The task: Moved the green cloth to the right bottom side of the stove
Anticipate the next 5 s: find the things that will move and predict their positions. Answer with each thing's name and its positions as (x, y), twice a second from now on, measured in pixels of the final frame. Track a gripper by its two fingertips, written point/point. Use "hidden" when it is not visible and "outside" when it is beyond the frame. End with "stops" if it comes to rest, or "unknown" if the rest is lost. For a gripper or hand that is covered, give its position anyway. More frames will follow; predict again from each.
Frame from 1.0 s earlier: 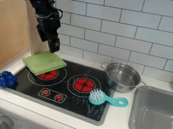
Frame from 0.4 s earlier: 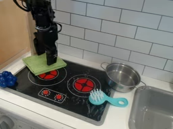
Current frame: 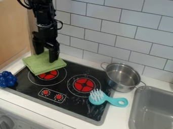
green cloth: (44, 62) (44, 62) (44, 63) (43, 62) (43, 63) (48, 69) (60, 76) (70, 84) (71, 88) (68, 89) (68, 89)
black robot gripper: (39, 54)/(53, 62) (41, 56)/(57, 62) (41, 61)/(57, 66) (40, 61)/(57, 65) (40, 62)/(57, 66) (46, 68)/(63, 73) (57, 74)/(75, 80) (67, 83)/(86, 90) (68, 82)/(87, 90) (66, 74)/(86, 83) (68, 73)/(88, 82)

